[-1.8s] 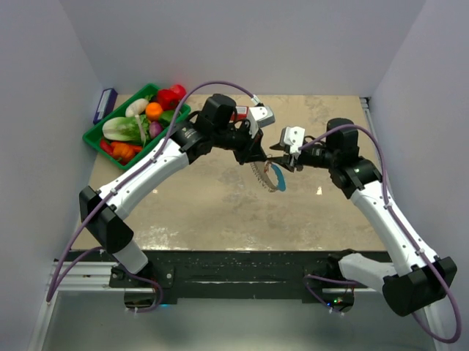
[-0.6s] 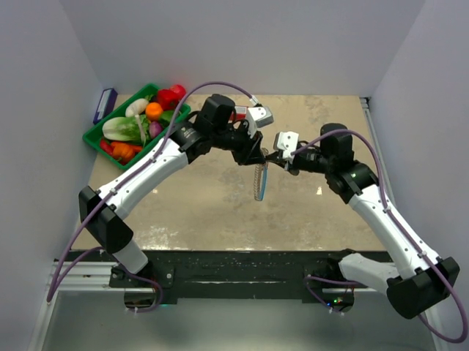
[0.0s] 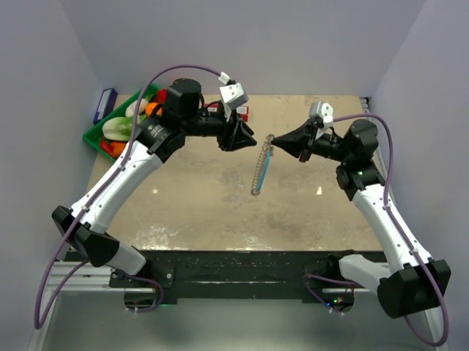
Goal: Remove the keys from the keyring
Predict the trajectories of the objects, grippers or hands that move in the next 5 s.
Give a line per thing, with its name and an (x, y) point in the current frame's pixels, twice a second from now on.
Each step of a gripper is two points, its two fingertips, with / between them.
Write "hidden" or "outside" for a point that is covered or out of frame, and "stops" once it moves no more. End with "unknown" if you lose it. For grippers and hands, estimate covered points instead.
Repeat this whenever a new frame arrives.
large keyring with blue handle: (262, 165) (268, 161) (274, 157) (275, 169) (276, 172) (272, 169) (271, 164) (273, 164) (276, 169) (275, 170) (272, 166)
small red-headed key: (272, 151) (271, 153) (270, 156) (280, 156) (277, 156) (276, 155) (273, 157) (277, 156) stops
robot's left gripper: (254, 134)/(257, 142) (262, 138)/(263, 143) (268, 140)/(268, 144) (270, 143)/(270, 146) (273, 146)/(273, 149) (275, 147)/(275, 148) stops
robot's right gripper: (272, 140)/(272, 140) (273, 141)/(273, 141) (276, 141)/(276, 141) (277, 142)/(277, 142) (277, 140)/(277, 140) (278, 141)/(278, 141) (279, 144)/(279, 144) (279, 143)/(279, 143) (279, 143)/(279, 143) (290, 150)/(291, 137) (286, 150)/(288, 138)

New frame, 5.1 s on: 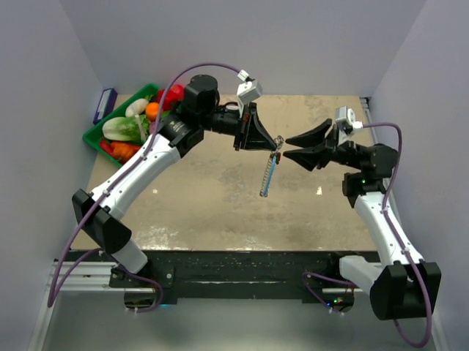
large keyring with blue handle: (272, 166) (273, 167) (276, 150) (272, 157) (276, 152) (277, 169) (274, 160) (276, 159) (277, 163) (276, 169) (273, 168)
small red-headed key: (278, 157) (277, 158) (282, 147) (286, 140) (289, 138) (285, 139) (284, 140) (283, 141) (283, 141) (284, 142) (282, 147)
robot's right gripper: (283, 152)/(285, 140) (274, 158)/(275, 149) (277, 147)/(277, 147) (287, 142)/(287, 142) (291, 138)/(291, 138) (285, 140)/(285, 139) (284, 140)/(284, 139) (281, 140)/(281, 140) (283, 139)/(283, 139) (285, 139)/(285, 139) (282, 145)/(282, 145)

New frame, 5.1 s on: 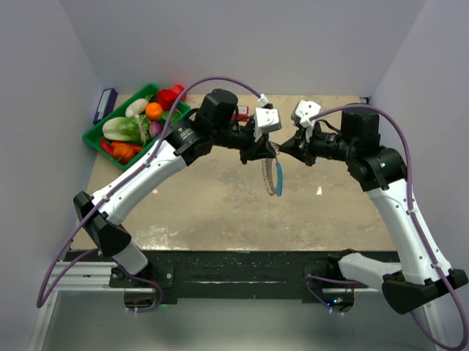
large keyring with blue handle: (272, 168) (274, 170) (273, 170) (272, 173) (276, 178) (276, 181) (274, 180) (272, 179) stops
small red-headed key: (282, 148) (285, 150) (285, 152) (284, 156) (283, 164) (282, 167) (281, 167) (280, 166) (280, 165) (281, 164) (280, 161)
robot's right gripper: (282, 145)/(282, 145) (286, 147)/(286, 147) (285, 152)/(285, 152) (284, 156)/(284, 156) (287, 162)/(292, 150) (287, 162)/(290, 150) (291, 171)/(292, 159) (279, 162)/(279, 156) (282, 166)/(282, 154) (281, 158)/(281, 152) (279, 157)/(279, 154)

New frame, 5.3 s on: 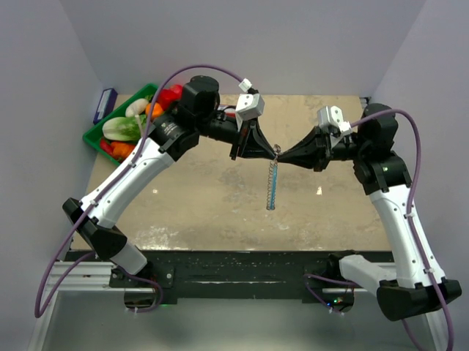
large keyring with blue handle: (273, 177) (273, 171) (276, 173) (277, 176) (278, 180) (280, 182) (282, 181) (279, 174) (273, 173) stops
small red-headed key: (280, 159) (279, 155) (281, 158) (283, 164) (284, 168) (285, 169) (285, 167) (284, 162) (282, 159) stops
robot's left gripper: (276, 156)/(276, 156) (276, 151)/(276, 154) (274, 148)/(274, 154) (278, 147)/(278, 155) (284, 159)/(284, 164) (285, 163)/(285, 163) (287, 162)/(287, 162) (282, 153)/(282, 153) stops
robot's right gripper: (278, 156)/(278, 156) (278, 150)/(278, 150) (283, 150)/(283, 150) (283, 159)/(283, 159) (284, 161)/(284, 161) (285, 164)/(285, 164) (288, 167)/(289, 156) (290, 169)/(292, 156) (287, 156)/(290, 145) (286, 156)/(288, 150) (286, 154)/(286, 154)

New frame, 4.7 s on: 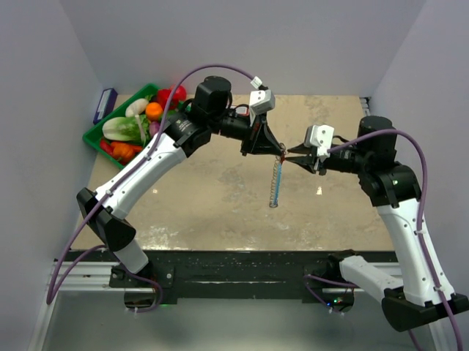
robot's right gripper: (286, 157)/(288, 150) (286, 154)/(286, 154) (277, 159)/(277, 159) (277, 164)/(278, 158) (288, 162)/(293, 146) (294, 154)/(297, 139) (290, 159)/(290, 145) (287, 153)/(288, 143) (286, 153)/(288, 145) (286, 155)/(287, 151) (285, 154)/(285, 154)

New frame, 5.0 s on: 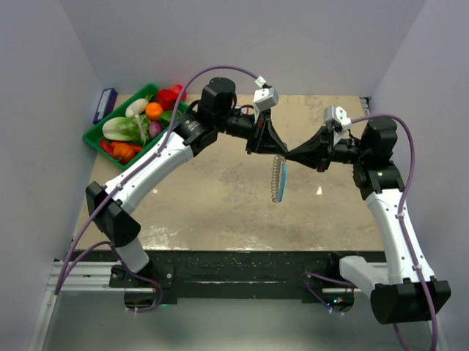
large keyring with blue handle: (279, 173) (284, 168) (289, 167) (292, 163) (296, 162) (291, 164) (292, 167) (292, 170) stops
small red-headed key: (285, 158) (288, 154) (294, 151) (304, 151) (303, 151) (303, 152) (302, 157) (301, 158) (302, 160) stops
robot's left gripper: (287, 152)/(287, 152) (289, 150)/(289, 150) (290, 147)/(291, 149) (286, 146)/(286, 150) (288, 138)/(289, 144) (295, 140)/(295, 146) (303, 146)/(302, 152) (300, 143)/(300, 149) (297, 147)/(296, 153) (295, 150)/(295, 155) (296, 154)/(296, 155)
robot's right gripper: (285, 154)/(285, 154) (290, 150)/(290, 150) (297, 145)/(297, 145) (302, 145)/(302, 145) (304, 143)/(304, 143) (301, 145)/(301, 145) (301, 150)/(301, 150) (301, 153)/(301, 153) (302, 155)/(302, 155) (299, 156)/(299, 156) (298, 156)/(298, 156)

